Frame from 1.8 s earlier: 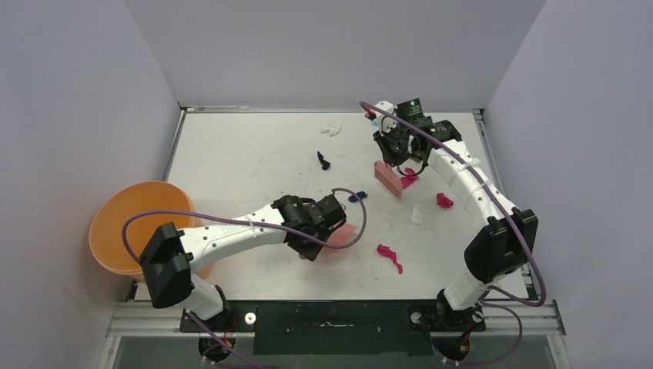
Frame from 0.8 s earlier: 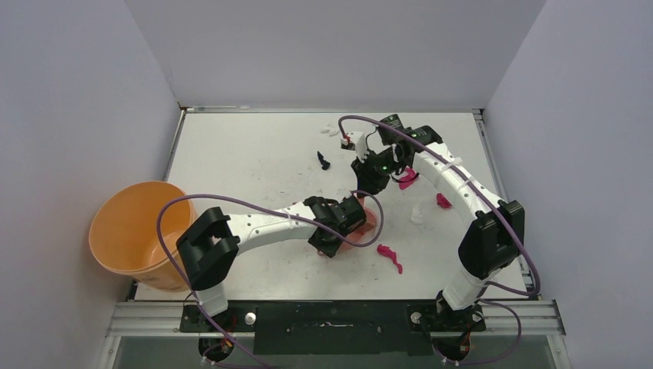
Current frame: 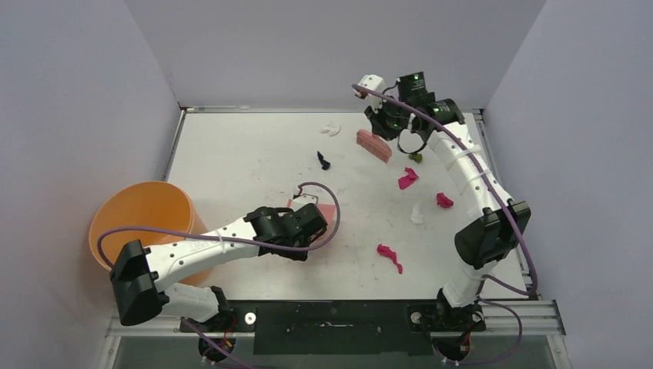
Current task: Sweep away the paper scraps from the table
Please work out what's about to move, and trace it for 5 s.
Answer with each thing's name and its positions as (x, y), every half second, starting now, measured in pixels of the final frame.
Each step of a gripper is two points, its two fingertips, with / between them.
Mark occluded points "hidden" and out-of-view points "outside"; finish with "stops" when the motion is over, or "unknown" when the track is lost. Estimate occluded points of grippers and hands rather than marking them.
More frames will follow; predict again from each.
pink hand brush: (374, 145) (340, 134) (327, 153) (317, 177) (320, 195) (329, 201) (357, 182) (355, 218) (350, 224) (348, 214) (353, 211)
pink dustpan: (312, 219) (298, 229) (299, 229) (302, 227) (308, 227) (314, 228) (310, 237) (307, 255) (313, 260) (322, 261) (317, 253)
black paper scrap: (323, 160) (323, 160) hidden hidden hidden hidden (325, 224) (328, 241) hidden hidden hidden
robot's left gripper: (293, 252)/(302, 254) (276, 268)/(285, 270) (276, 265)/(285, 266) (281, 261)/(289, 262) (282, 260)/(290, 262) (292, 259)/(300, 261) (281, 264)/(290, 266) (274, 285)/(283, 289) (285, 290)/(292, 295) (295, 289)/(303, 294) (294, 284)/(302, 288)
robot's right gripper: (373, 131)/(375, 128) (339, 118)/(341, 115) (319, 134)/(320, 131) (311, 168)/(312, 165) (313, 198)/(314, 195) (332, 184)/(334, 182) (372, 157)/(375, 155) (361, 195)/(363, 193) (347, 220)/(348, 218) (356, 192)/(358, 190) (375, 170)/(377, 168)

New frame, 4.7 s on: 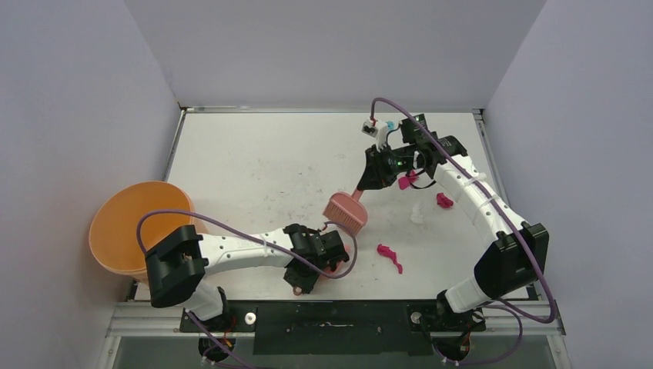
pink hand brush: (347, 210) (359, 212) (371, 214) (373, 216) (369, 217) (368, 218) stops
pink dustpan: (324, 261) (311, 246) (297, 231) (275, 214) (250, 198) (220, 174) (190, 158) (170, 172) (160, 193) (156, 193) (153, 193)
dark blue paper scrap: hidden hidden hidden hidden hidden hidden (212, 173) (188, 181) hidden hidden hidden
black paper scrap: hidden hidden (315, 226) (299, 216) (277, 201) (247, 178) (215, 160) (182, 167) (153, 191) (139, 193) (125, 196)
curled white paper scrap: hidden hidden hidden hidden hidden hidden hidden (158, 180) (147, 216) hidden hidden
robot's left gripper: (296, 287)/(304, 291) (292, 281)/(300, 285) (279, 273)/(288, 276) (255, 269)/(265, 270) (243, 261)/(254, 261) (225, 220)/(236, 218) (216, 211)/(225, 206) (215, 204)/(219, 197) (211, 209)/(209, 201) (213, 202)/(207, 196) (194, 191)/(184, 188)
robot's right gripper: (359, 187)/(360, 185) (384, 173)/(387, 172) (386, 193)/(388, 192) (383, 196)/(385, 195) (381, 195)/(383, 194) (382, 198)/(384, 197) (381, 200)/(383, 198) stops

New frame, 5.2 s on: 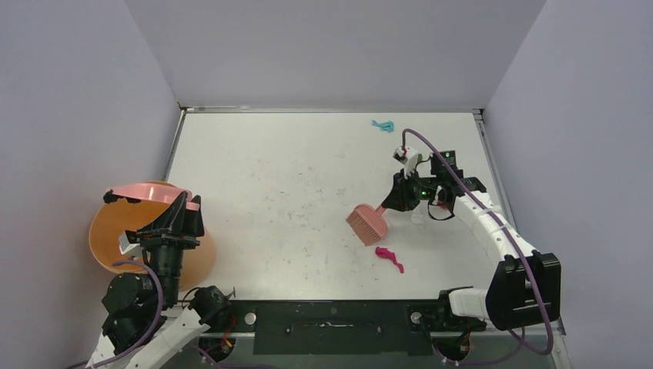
pink hand brush: (368, 223) (369, 224) (369, 224) (369, 225) (369, 225) (372, 224) (377, 222) (393, 212) (410, 218) (412, 225) (410, 230)
pink dustpan: (151, 194) (152, 191) (152, 189) (144, 177) (134, 169) (196, 139) (307, 117) (336, 197) (355, 255) (361, 271) (361, 277)
black paper scrap: (118, 197) (115, 195) (112, 193) (129, 205) (156, 231) (169, 244) hidden hidden (165, 243) stops
robot's left gripper: (198, 194)/(188, 190) (196, 192)/(186, 188) (196, 189)/(185, 185) (200, 191)/(190, 187) (195, 189)/(185, 185) (224, 148)/(225, 141) (317, 168)/(327, 168) (315, 231)/(323, 236) (317, 291)/(323, 298) (324, 296)/(335, 308) (331, 298)/(337, 305)
robot's right gripper: (383, 204)/(385, 203) (383, 205)/(385, 203) (383, 205)/(385, 204) (384, 206)/(386, 204) (384, 206)/(386, 204) (389, 205)/(391, 203) (393, 205)/(395, 204) (408, 197)/(410, 196) (426, 198)/(429, 196) (432, 209)/(434, 207) (433, 214)/(435, 212)

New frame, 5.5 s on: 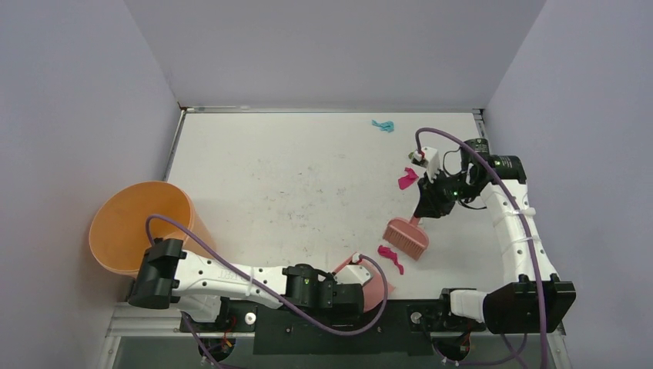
pink hand brush: (407, 235) (451, 184) (438, 196) (406, 219) (421, 183) (431, 150) (412, 161) (392, 200) (408, 174) (426, 178) (424, 194)
pink dustpan: (362, 283) (368, 280) (377, 274) (388, 259) (391, 245) (386, 243) (382, 236) (388, 227) (380, 225) (369, 210) (341, 193)
long magenta paper scrap: (391, 258) (392, 258) hidden hidden hidden hidden hidden hidden hidden (358, 211) (331, 199)
folded magenta paper scrap: (408, 178) (408, 178) (408, 178) (408, 178) (408, 178) (408, 178) (408, 180) (395, 222) (386, 220) (375, 203) (348, 181)
crumpled magenta paper scrap: hidden (444, 201) (420, 210) hidden (410, 236) (403, 235) (392, 229) (401, 233) (393, 230) (380, 216) (351, 199)
small white paper scrap: hidden (417, 214) (409, 224) hidden hidden hidden hidden (402, 227) (391, 223) (378, 206) (349, 187)
green paper scrap: hidden (415, 156) (415, 156) (415, 156) (415, 156) (415, 156) (407, 164) hidden hidden (350, 182) (323, 173)
robot's left gripper: (325, 308)/(332, 315) (335, 309)/(341, 317) (340, 289)/(346, 297) (353, 275)/(358, 282) (356, 260)/(362, 267) (349, 257)/(355, 262) (346, 251)/(353, 257) (354, 247)/(360, 252) (348, 247)/(355, 253) (339, 243)/(346, 248) (317, 229)/(325, 233)
robot's right gripper: (416, 214)/(417, 211) (462, 149)/(466, 147) (438, 180)/(441, 177) (411, 199)/(413, 197) (423, 167)/(426, 164) (434, 127)/(437, 125) (405, 149)/(407, 146) (388, 186)/(390, 183) (409, 151)/(412, 148) (432, 166)/(435, 164) (431, 175)/(435, 173)

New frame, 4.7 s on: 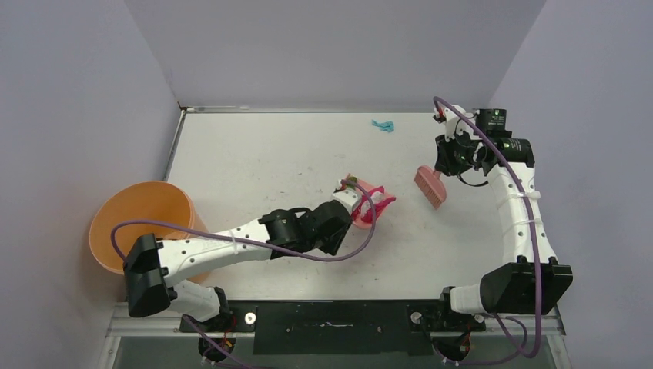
pink hand brush: (432, 184) (419, 199) (412, 200) (410, 201) (410, 202) (410, 203) (409, 205) hidden (475, 262) (417, 228) (420, 146)
pink dustpan: (365, 203) (328, 188) (254, 174) (188, 179) (149, 189) (149, 193) (154, 192) (224, 149) (266, 156) (258, 162) (289, 187)
long magenta paper scrap: (358, 211) (318, 193) (245, 185) (184, 193) (137, 214) hidden hidden hidden hidden hidden hidden
folded magenta paper scrap: (371, 195) (336, 174) (263, 159) (188, 165) (136, 204) hidden hidden hidden hidden hidden hidden
crumpled magenta paper scrap: (375, 210) (339, 193) (266, 183) (192, 186) (152, 210) hidden hidden hidden hidden hidden hidden
small white paper scrap: (373, 199) (337, 181) (262, 168) (185, 170) (141, 212) hidden hidden hidden hidden hidden hidden
green paper scrap: (350, 182) (309, 168) (237, 164) (170, 180) (132, 200) hidden hidden hidden hidden hidden hidden
robot's left gripper: (333, 236)/(340, 241) (305, 230)/(314, 233) (255, 224)/(265, 224) (212, 225)/(218, 220) (192, 221)/(191, 214) (193, 222)/(189, 216) (196, 219)/(193, 212) (247, 195)/(254, 190) (270, 204)/(279, 202) (261, 210)/(269, 209) (270, 227)/(279, 228)
robot's right gripper: (436, 167)/(439, 165) (428, 179)/(431, 178) (422, 181)/(425, 179) (421, 182)/(424, 180) (421, 182)/(423, 181) (419, 183)/(422, 182) (420, 185)/(423, 184) (488, 180)/(493, 178) (465, 244)/(468, 241) (420, 210)/(422, 207) (423, 135)/(426, 132)

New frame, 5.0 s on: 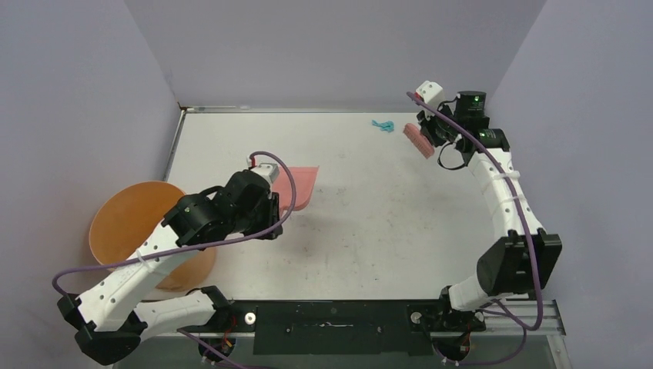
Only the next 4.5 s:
pink hand brush: (420, 140) (404, 126) (370, 138) (349, 162) hidden (348, 165) (330, 205) (350, 200) (379, 196) (400, 198)
pink dustpan: (292, 190) (313, 223) (323, 242) (331, 249) (337, 252) (334, 249) (329, 242) (330, 236) (329, 226) (325, 215)
light blue paper scrap: (384, 125) (384, 125) hidden (345, 182) (344, 184) (344, 184) (337, 234) (337, 235) (339, 224) (337, 213)
robot's left gripper: (272, 229)/(281, 230) (285, 252)/(294, 255) (296, 265)/(304, 268) (301, 271)/(308, 275) (307, 276)/(315, 280) (305, 274)/(313, 277) (302, 270)/(310, 274) (308, 265)/(316, 268) (310, 263)/(318, 266) (301, 251)/(310, 254)
robot's right gripper: (421, 131)/(424, 128) (398, 117)/(401, 114) (365, 128)/(366, 125) (356, 152)/(357, 148) (372, 142)/(374, 139) (345, 159)/(346, 156) (329, 193)/(330, 189) (369, 160)/(371, 158) (427, 158)/(431, 157) (417, 184)/(420, 183)

